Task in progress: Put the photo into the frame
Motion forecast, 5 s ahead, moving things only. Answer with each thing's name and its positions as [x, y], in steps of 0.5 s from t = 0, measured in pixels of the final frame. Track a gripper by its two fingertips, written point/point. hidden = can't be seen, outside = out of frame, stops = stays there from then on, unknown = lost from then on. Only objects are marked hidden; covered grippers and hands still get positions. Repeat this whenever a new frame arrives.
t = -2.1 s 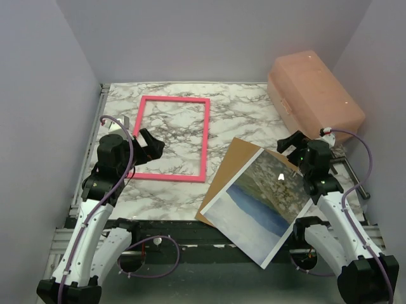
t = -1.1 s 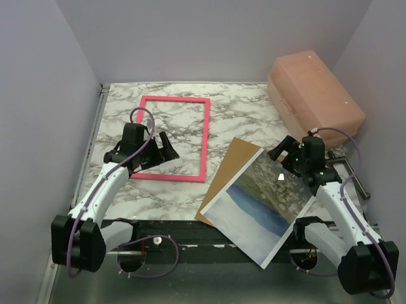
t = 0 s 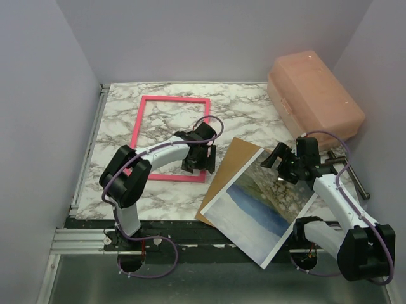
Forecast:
pink wooden picture frame: [171, 138] [171, 138] [173, 137] [183, 142] [194, 154] [198, 158] [201, 161] [201, 162] [202, 163] [204, 163] [205, 165]
robot's left gripper: [193, 171]/[210, 172] [193, 170]/[207, 172] [196, 172]/[200, 173] [202, 181]/[206, 182] [212, 203]/[216, 205] [212, 203]/[224, 210] [214, 200]/[226, 206] [215, 206]/[224, 211] [216, 207]/[219, 209] [218, 208]/[221, 209] [214, 209]/[224, 216]
robot's right gripper: [263, 164]/[279, 175] [261, 165]/[277, 176] [260, 165]/[276, 177] [256, 163]/[271, 174] [251, 166]/[263, 177] [250, 168]/[263, 179] [251, 170]/[264, 181] [251, 171]/[264, 182] [251, 171]/[264, 182] [247, 162]/[256, 174] [246, 164]/[254, 176]

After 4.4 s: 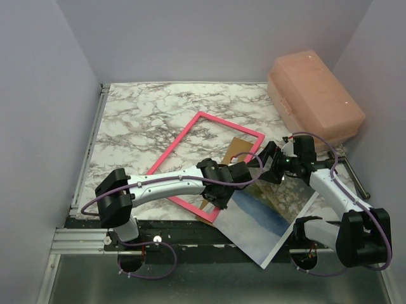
pink wooden picture frame: [204, 162] [205, 165] [206, 167] [207, 167] [209, 168] [208, 169] [206, 170] [213, 160] [218, 154] stops
robot's left gripper: [217, 205]/[220, 207] [218, 211]/[221, 214] [211, 212]/[225, 221] [214, 221]/[218, 223] [216, 216]/[220, 218] [215, 221]/[219, 223] [212, 221]/[216, 223] [204, 201]/[226, 213] [212, 177]/[234, 191] [217, 179]/[229, 189] [215, 185]/[220, 190]
robot's right gripper: [248, 164]/[258, 176] [246, 163]/[254, 176] [248, 167]/[257, 179] [251, 169]/[262, 182] [249, 170]/[260, 183] [248, 163]/[254, 175] [251, 158]/[252, 160] [255, 148]/[257, 151] [262, 138]/[264, 141] [262, 141]/[264, 144] [259, 144]/[261, 148]

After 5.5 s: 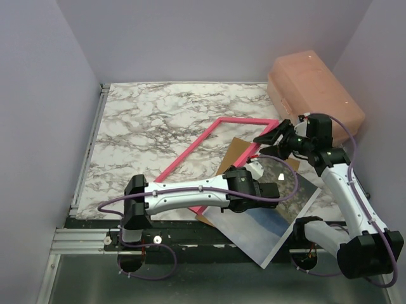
pink wooden picture frame: [214, 158] [205, 154] [196, 150] [193, 147] [192, 129] [186, 125] [182, 129] [181, 130] [181, 131] [178, 128] [177, 127]
robot's left gripper: [212, 183]/[217, 188] [197, 162]/[203, 165] [171, 147]/[177, 148] [169, 146]/[174, 145] [162, 130]/[165, 128] [152, 128]/[154, 125] [151, 132]/[153, 129] [150, 134]/[152, 132] [149, 137]/[151, 135] [144, 136]/[149, 131] [131, 149]/[147, 138]
robot's right gripper: [255, 139]/[260, 150] [256, 135]/[263, 150] [254, 140]/[263, 155] [253, 148]/[263, 161] [252, 159]/[263, 171] [251, 165]/[262, 177] [248, 168]/[259, 179] [221, 175]/[231, 181] [213, 170]/[219, 174] [211, 170]/[212, 171] [209, 167]/[211, 168]

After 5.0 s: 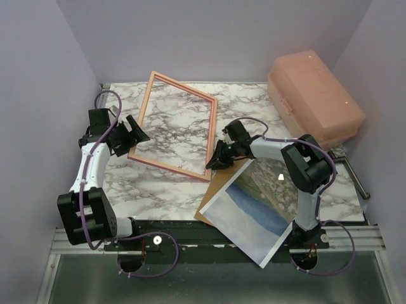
robot's left gripper: [133, 148]/[148, 138] [114, 151]/[134, 140] [113, 152]/[133, 141] [114, 152]/[135, 141] [127, 152]/[146, 142] [176, 176]/[192, 170] [198, 196]/[214, 192] [196, 196]/[213, 192] [199, 196]/[216, 191] [198, 197]/[214, 192] [193, 196]/[210, 193]
robot's right gripper: [209, 167]/[211, 168] [209, 163]/[211, 163] [210, 160]/[212, 160] [209, 158]/[214, 159] [210, 158]/[218, 159] [222, 166]/[231, 168] [235, 189]/[245, 193] [244, 205]/[255, 209] [239, 205]/[250, 209] [231, 204]/[241, 207] [226, 202]/[237, 205]

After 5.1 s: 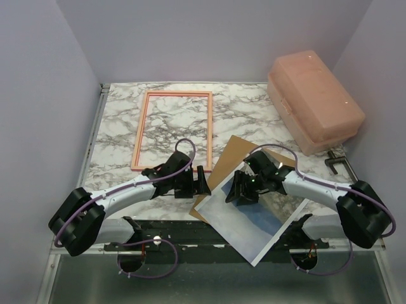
robot's left gripper: [193, 195]/[210, 193] [199, 191]/[216, 190] [203, 192]/[219, 191] [205, 192]/[220, 192] [195, 197]/[211, 197] [188, 199]/[203, 198] [197, 195]/[210, 194] [202, 195]/[215, 194] [206, 197]/[217, 197] [208, 200]/[217, 201] [213, 199]/[217, 199]
robot's right gripper: [227, 200]/[237, 203] [245, 194]/[254, 198] [247, 203]/[257, 207] [244, 201]/[254, 205] [235, 201]/[243, 204] [222, 199]/[231, 202] [230, 190]/[238, 194] [243, 201]/[252, 205] stops

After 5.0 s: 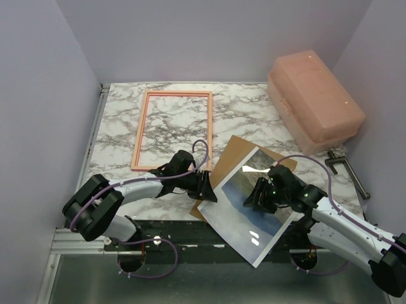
landscape photo: [256, 203] [248, 197] [226, 186] [220, 183] stops
clear plastic sheet: [256, 203] [248, 197] [226, 186] [220, 183] [219, 184] [219, 184] [218, 182] [218, 182] [217, 182] [206, 173] [175, 152]
robot's left gripper: [213, 200]/[217, 200] [209, 193]/[209, 193] [180, 188]/[181, 188] [167, 189]/[182, 185] [172, 167]/[188, 164] [182, 161]/[197, 159] [186, 159]/[198, 158] [190, 161]/[199, 159] [194, 167]/[195, 167] [187, 156]/[187, 156] [162, 146]/[162, 146]
robot's right gripper: [244, 204]/[253, 208] [242, 198]/[251, 202] [240, 197]/[250, 201] [242, 194]/[251, 199] [243, 200]/[251, 205] [241, 200]/[249, 205] [241, 200]/[249, 205] [241, 200]/[249, 205] [241, 200]/[250, 205] [242, 191]/[255, 197] [237, 185]/[250, 192]

